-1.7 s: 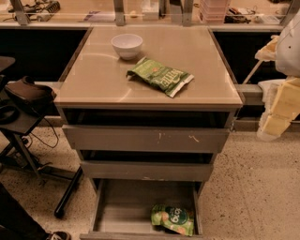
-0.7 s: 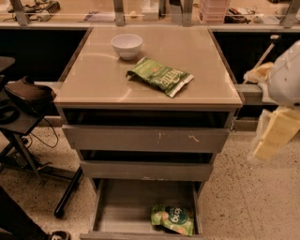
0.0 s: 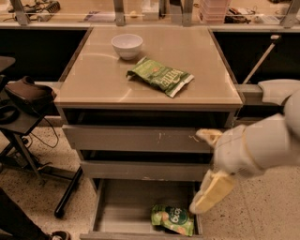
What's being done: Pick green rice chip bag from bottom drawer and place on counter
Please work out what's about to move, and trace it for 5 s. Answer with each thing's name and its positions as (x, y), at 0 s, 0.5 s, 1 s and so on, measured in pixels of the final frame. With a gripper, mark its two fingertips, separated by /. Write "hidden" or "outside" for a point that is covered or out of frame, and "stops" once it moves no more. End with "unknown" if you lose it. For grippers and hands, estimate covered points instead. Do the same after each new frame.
robot gripper: (194, 210)/(197, 133) (173, 233)/(171, 179) (165, 238)/(162, 195) (163, 238)/(163, 196) (159, 231)/(165, 196) (155, 224)/(167, 197) (162, 220)/(175, 199) (170, 218)/(182, 201) (170, 221)/(181, 204) (163, 230)/(176, 209) (159, 233)/(175, 211)

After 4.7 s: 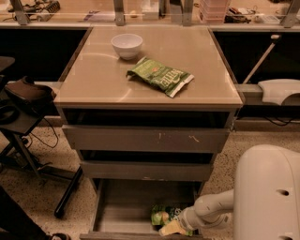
green rice chip bag: (172, 219) (172, 219) (172, 219) (172, 219) (172, 219) (172, 219) (172, 219) (170, 217) (169, 216) (164, 217) (157, 219)
robot gripper: (160, 233)/(174, 210) (159, 233)/(175, 211) (158, 233)/(175, 211) (156, 232)/(175, 211) (154, 230)/(175, 210) (152, 227)/(176, 209) (150, 225)/(178, 208) (146, 231)/(174, 207) (145, 233)/(173, 208) (144, 233)/(167, 208) (143, 232)/(160, 212)

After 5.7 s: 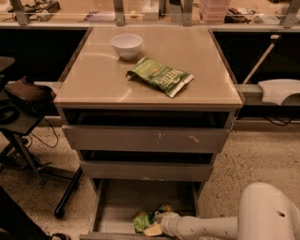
green rice chip bag: (154, 219) (154, 219) (155, 219) (156, 219) (156, 219) (157, 221) (157, 221) (157, 221) (159, 226) stops
grey drawer: (146, 209) (146, 209) (146, 209) (146, 209) (146, 209) (146, 209) (146, 209) (146, 211) (146, 215) stops
robot gripper: (144, 232)/(156, 217) (144, 232)/(158, 215) (143, 232)/(163, 212) (143, 232)/(171, 210) (143, 232)/(172, 208) (147, 217)/(178, 196) (148, 218)/(179, 198) (150, 223)/(179, 205) (151, 229)/(177, 211) (153, 227)/(172, 214) (156, 224)/(172, 213)

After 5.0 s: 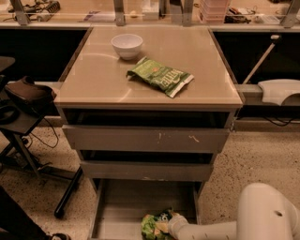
green rice chip bag: (161, 225) (170, 218) (185, 215) (201, 216) (208, 203) (219, 176) (240, 135) (258, 109) (255, 96) (257, 83) (251, 53)
robot gripper: (156, 224)/(172, 213) (169, 217)/(181, 211) (184, 218)/(198, 213) (200, 219)/(215, 215) (206, 205)/(223, 202) (216, 177)/(234, 176) (235, 135)/(257, 135) (250, 112)/(281, 115) (247, 103)/(285, 106) (247, 89)/(285, 90) (239, 56)/(273, 51)

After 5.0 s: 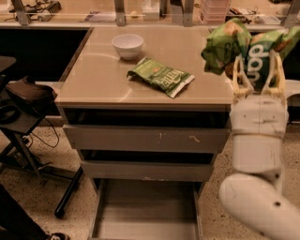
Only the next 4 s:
green rice chip bag: (251, 53) (225, 25) (195, 28) (192, 52) (192, 59) (193, 57) (193, 53) (194, 53) (196, 54)
robot gripper: (239, 56)/(273, 51) (218, 29)/(248, 16) (193, 33)/(216, 14) (190, 56)/(208, 38) (190, 61)/(205, 45) (191, 58)/(204, 43) (192, 54)/(204, 39) (191, 54)/(205, 38) (190, 56)/(208, 35)

